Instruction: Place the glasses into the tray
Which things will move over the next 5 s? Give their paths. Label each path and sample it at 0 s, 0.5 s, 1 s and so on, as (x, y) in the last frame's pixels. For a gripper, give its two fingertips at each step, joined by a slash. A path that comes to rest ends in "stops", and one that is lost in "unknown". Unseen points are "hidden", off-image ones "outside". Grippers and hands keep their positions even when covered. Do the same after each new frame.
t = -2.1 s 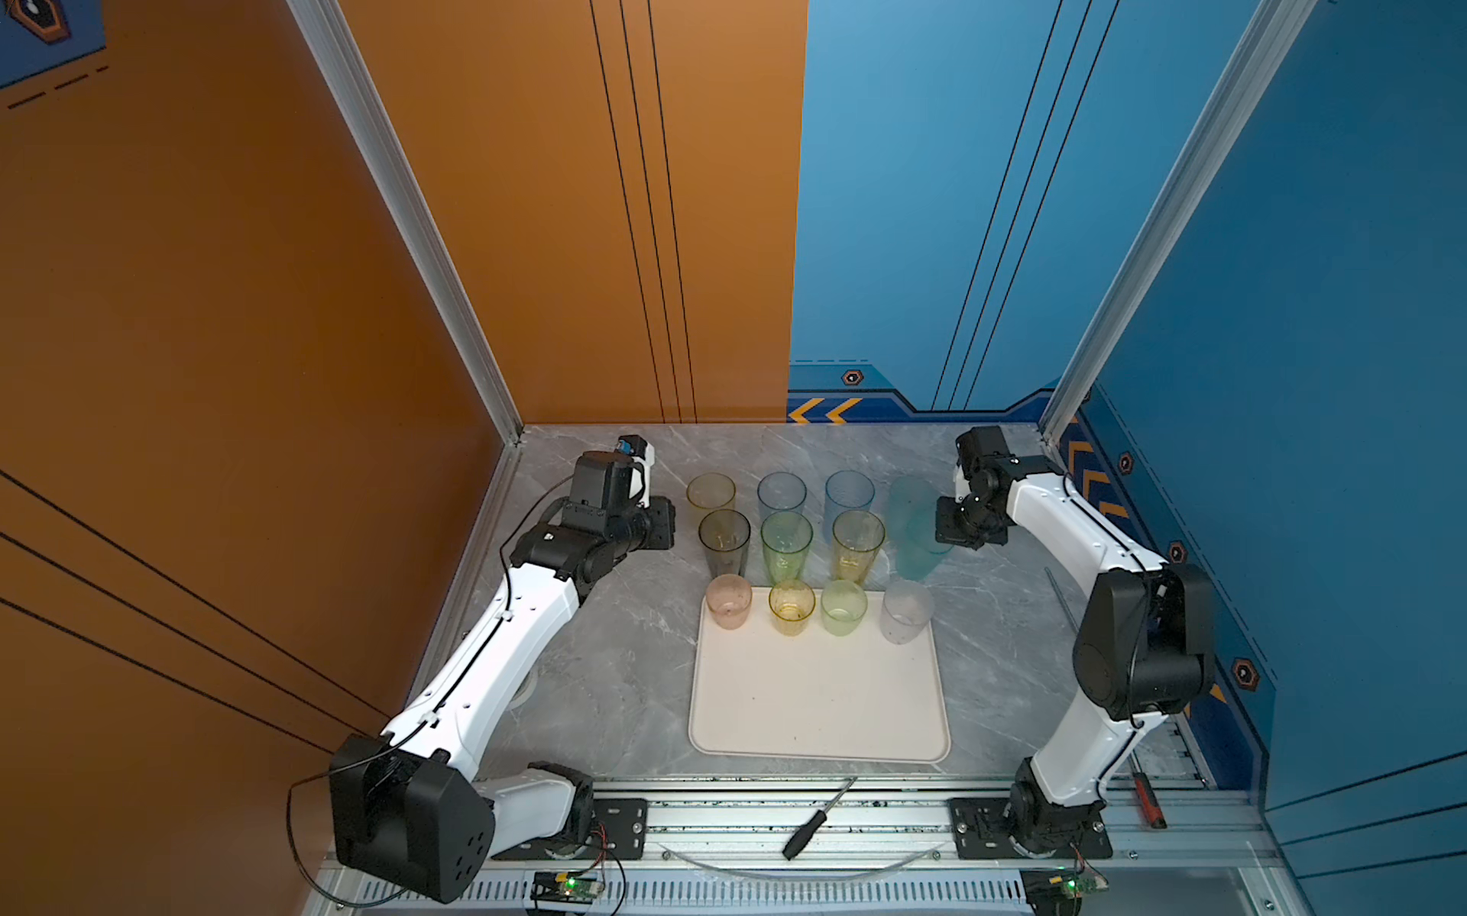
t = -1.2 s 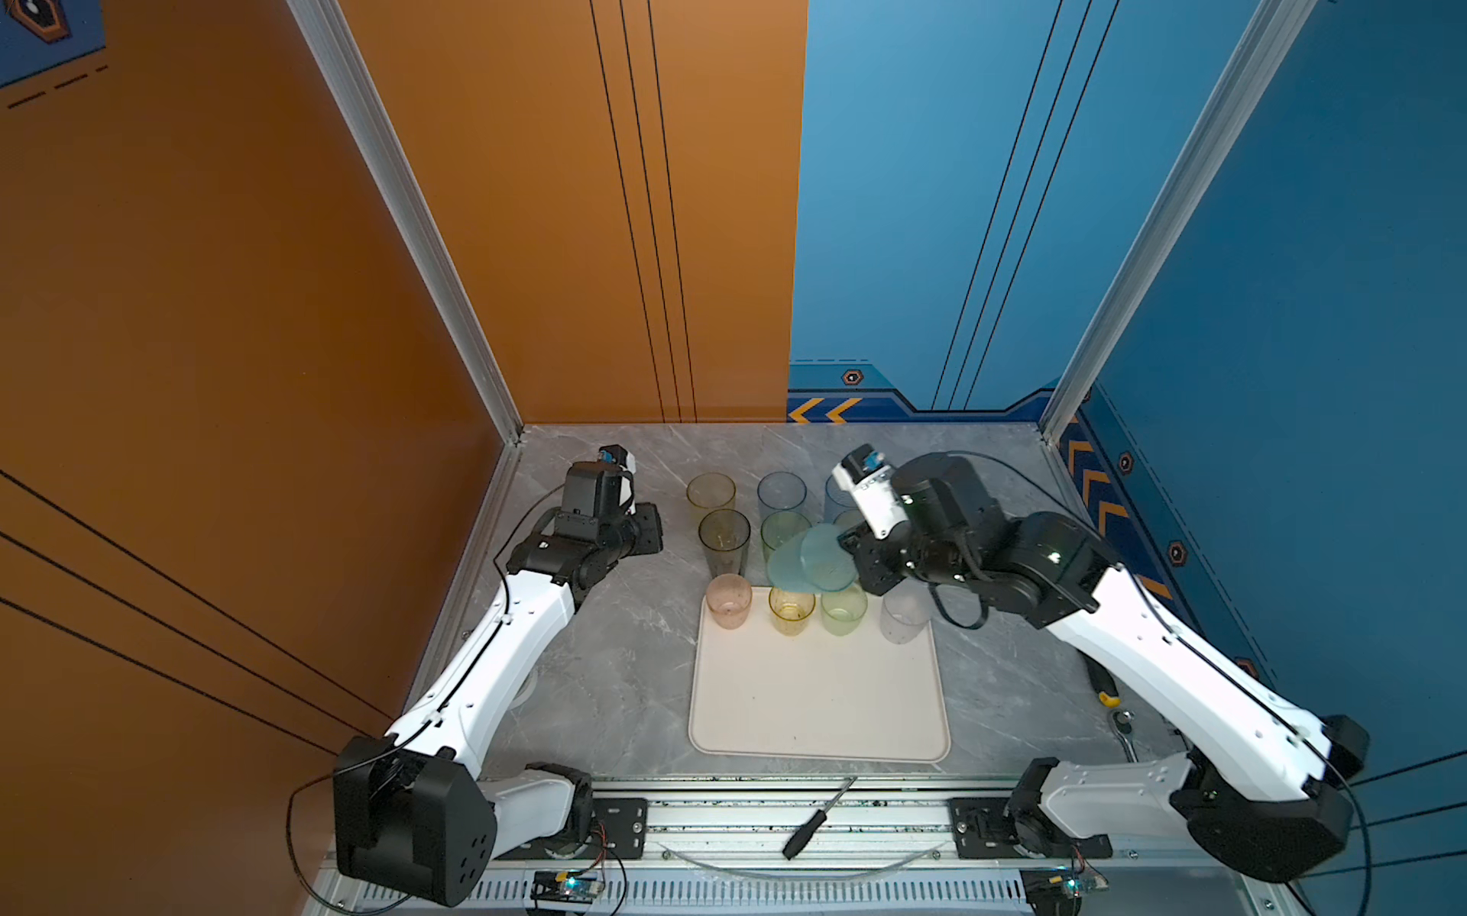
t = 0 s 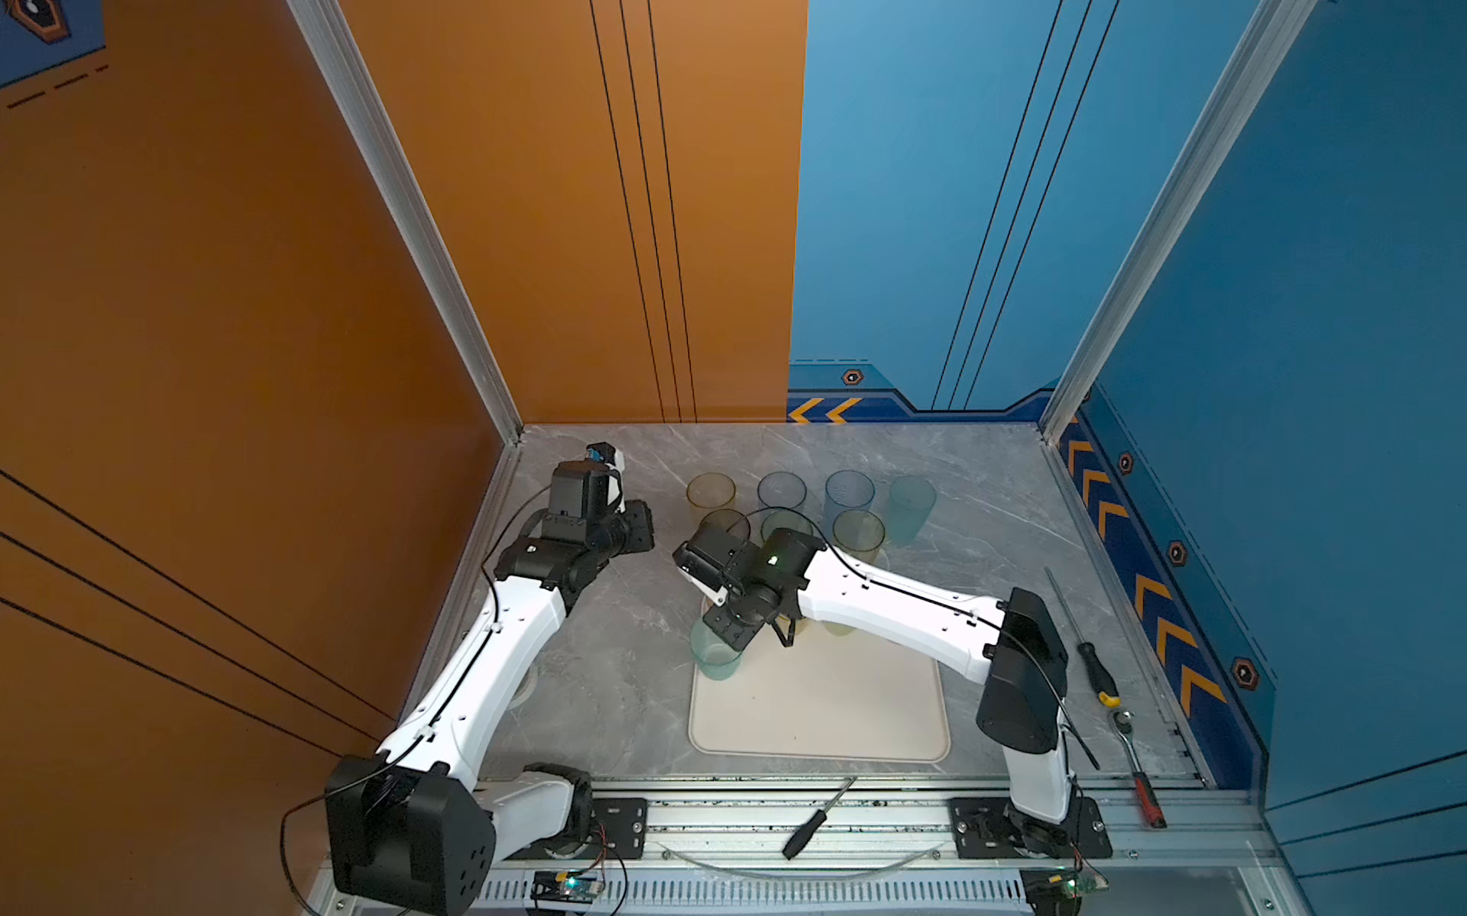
robot's right gripper: (733, 618)/(734, 617) (734, 619)/(735, 618) (734, 620)/(738, 616) (731, 622)/(741, 611) (732, 619)/(744, 606) (732, 612)/(745, 598) (739, 599)/(753, 587) (800, 549)/(817, 540) (949, 494)/(969, 496) (940, 485)/(953, 487) (934, 493)/(946, 495)

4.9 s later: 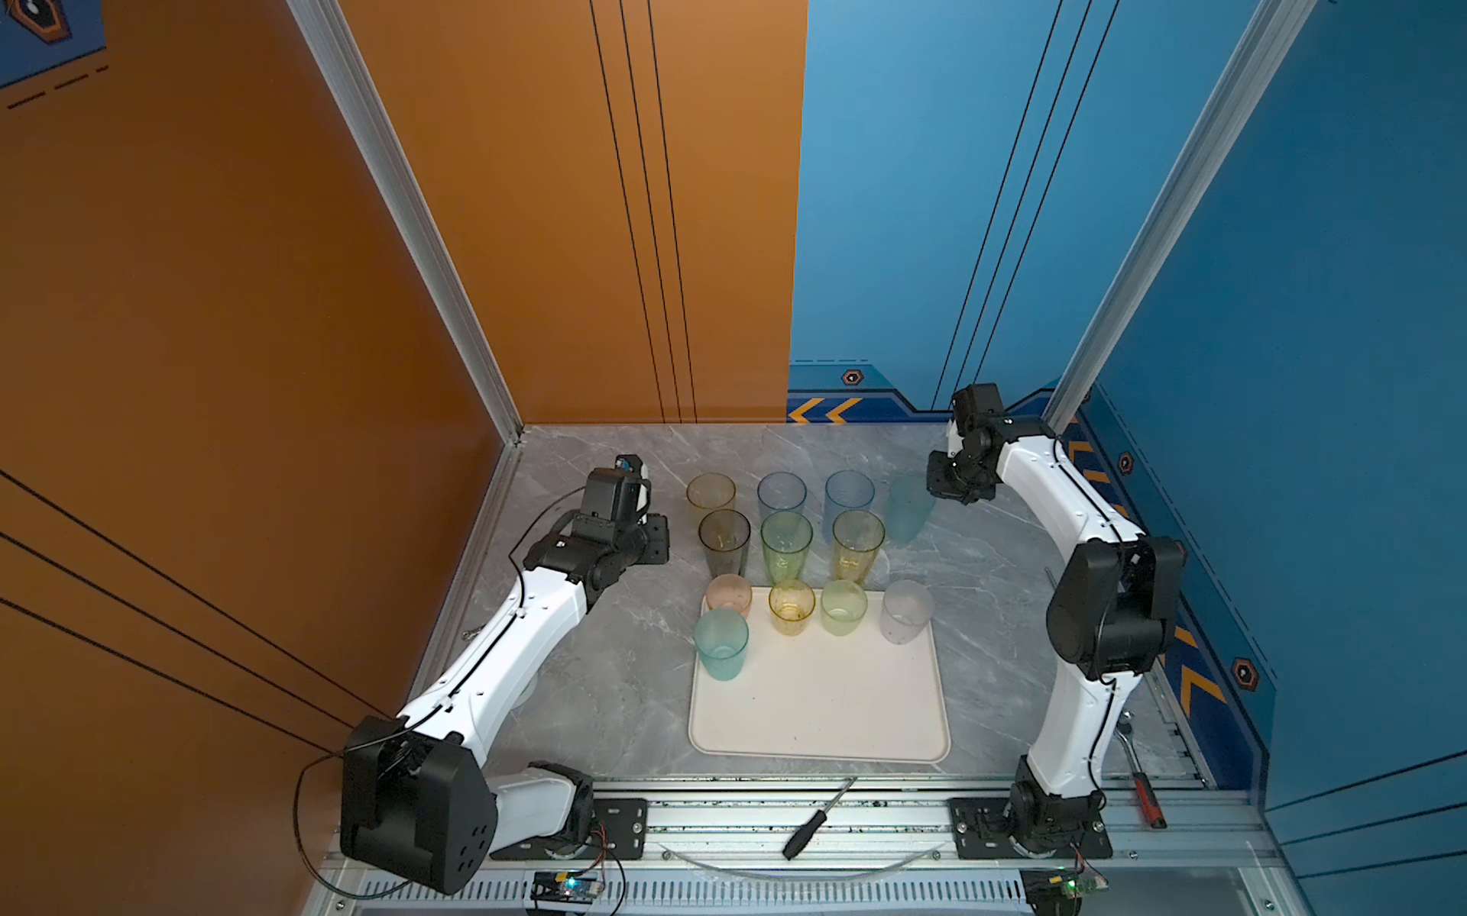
teal textured glass: (908, 508) (908, 508) (908, 508) (934, 499) (887, 528) (811, 603) (785, 643) stops
robot's right gripper: (935, 490)/(947, 492) (931, 491)/(941, 493) (931, 499)/(935, 500) (953, 510)/(954, 510) (919, 497)/(920, 497) (821, 607)/(823, 606) (804, 622)/(805, 621) stops

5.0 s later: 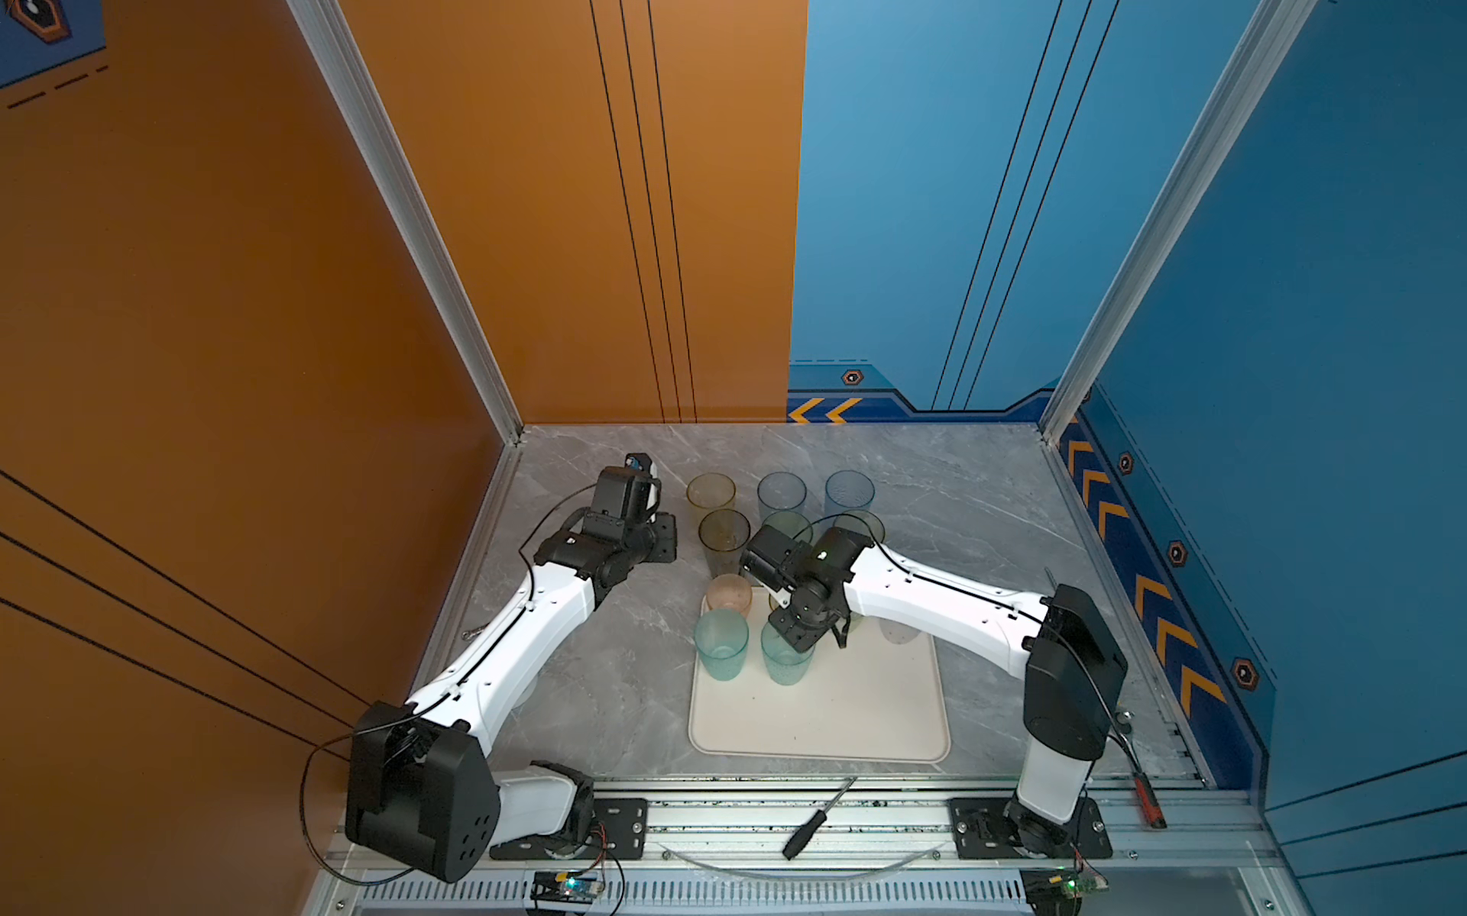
tall yellow glass: (855, 547) (855, 547) (855, 547) hidden (855, 547) (855, 547) (855, 547) (855, 547) (855, 547) (866, 547) (908, 515)
robot's right gripper: (802, 628)/(807, 623) (801, 629)/(809, 622) (803, 620)/(814, 610) (879, 541)/(895, 536) (894, 530)/(909, 527) (882, 527)/(897, 525) (876, 526)/(889, 523) (875, 527)/(886, 526) (879, 527)/(882, 526) (893, 529)/(895, 529) (942, 505)/(944, 504)

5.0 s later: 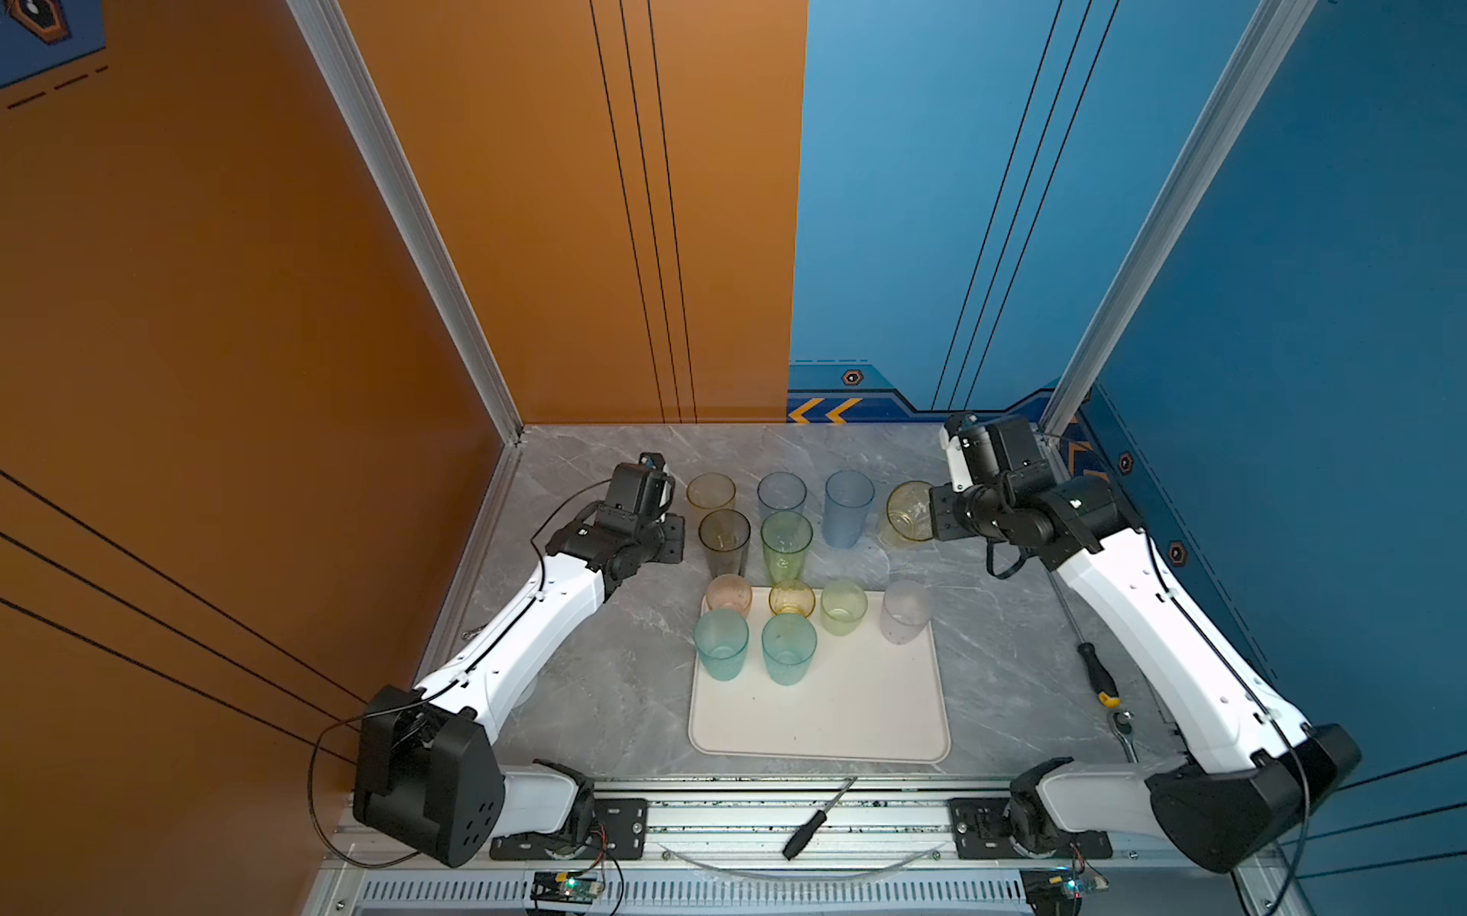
tall yellow glass: (908, 515) (881, 600) (857, 638) stops
robot's right gripper: (942, 505)/(944, 504) (912, 583)/(913, 582) (880, 622)/(882, 622) (875, 623)/(876, 622) (876, 620)/(877, 620) (874, 621)/(876, 621) (870, 622)/(879, 619) (871, 605)/(889, 600) (913, 556)/(933, 556) (911, 510)/(931, 510) (902, 479)/(919, 480)

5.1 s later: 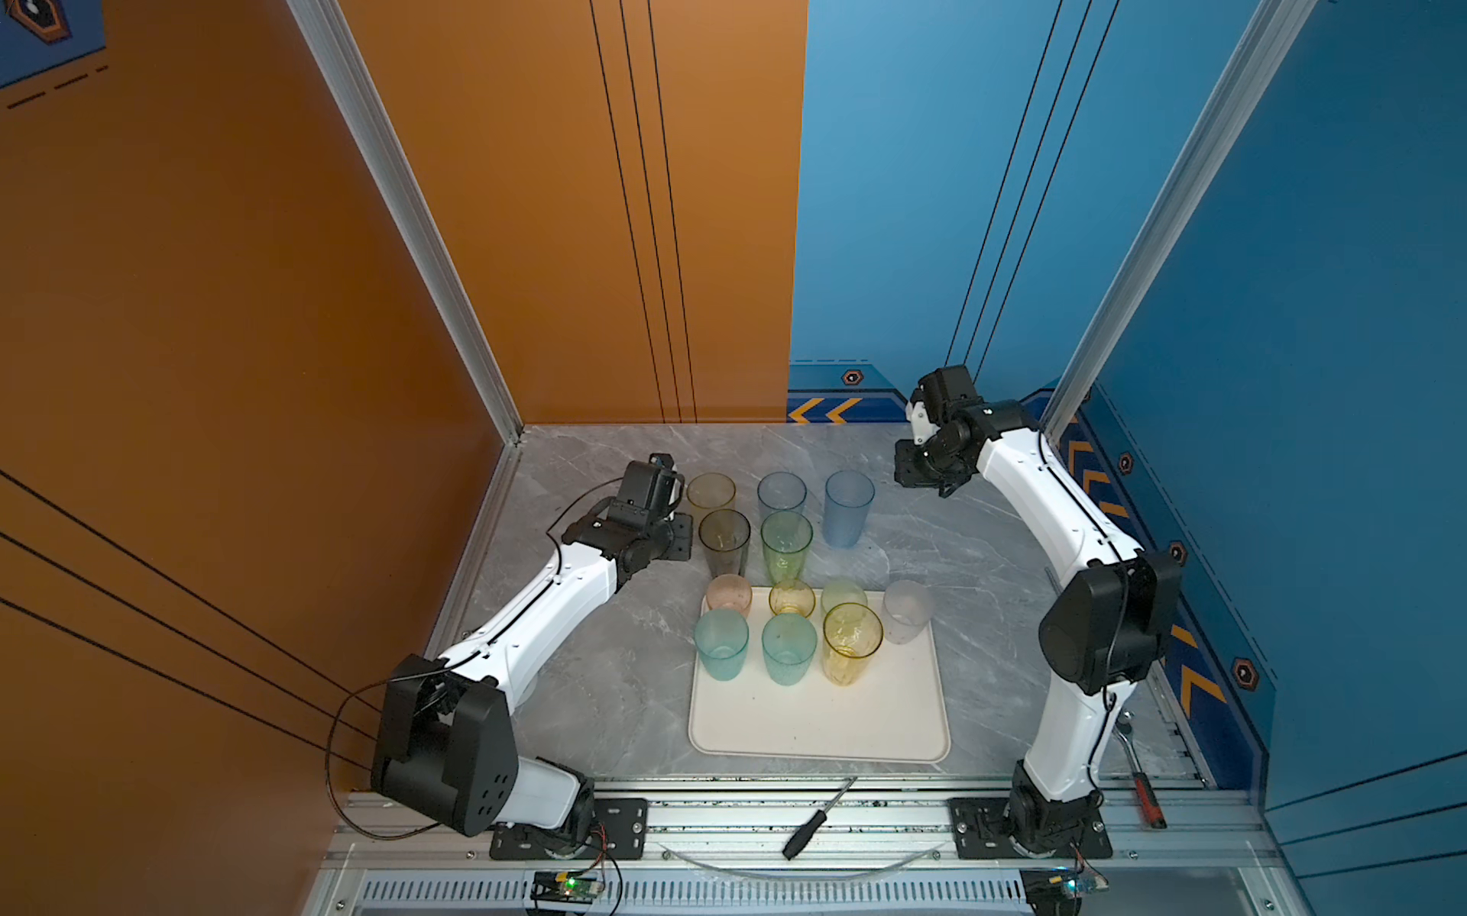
tall blue glass: (846, 506) (846, 506) (846, 506) (846, 506) (846, 506) (866, 497) (956, 502) (958, 634) (931, 655) (921, 646) (918, 648)
robot's right gripper: (899, 476)/(915, 476) (872, 477)/(886, 476) (869, 482)/(880, 482) (867, 483)/(874, 483) (872, 485)/(873, 484) (894, 481)/(896, 481) (998, 495)/(1000, 495) (999, 622)/(1001, 621) (967, 642)/(968, 642) (955, 634)/(957, 634) (954, 635)/(956, 635)

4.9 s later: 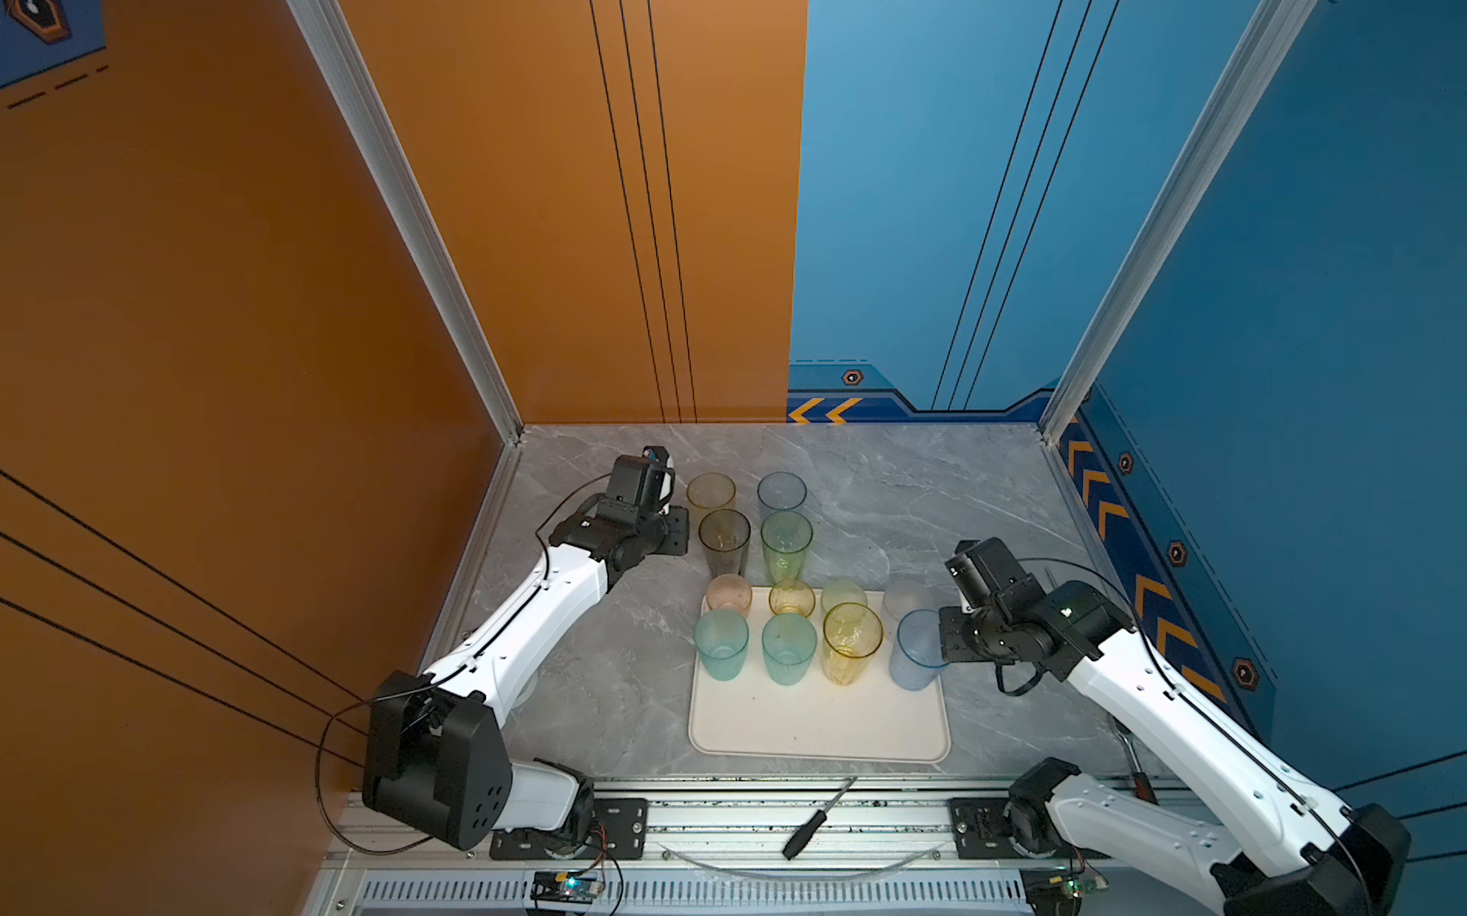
robot's left gripper: (666, 523)/(683, 524) (667, 525)/(684, 526) (668, 526)/(685, 527) (668, 526)/(684, 527) (667, 523)/(681, 524) (683, 525)/(698, 528) (692, 524)/(707, 527) (695, 526)/(709, 530) (699, 528)/(707, 530) (703, 528)/(706, 529) (697, 508)/(700, 509)
robot's right gripper: (955, 636)/(956, 636) (948, 633)/(949, 633) (946, 629)/(948, 629) (940, 630)/(950, 630) (945, 600)/(967, 602) (940, 578)/(964, 579) stops

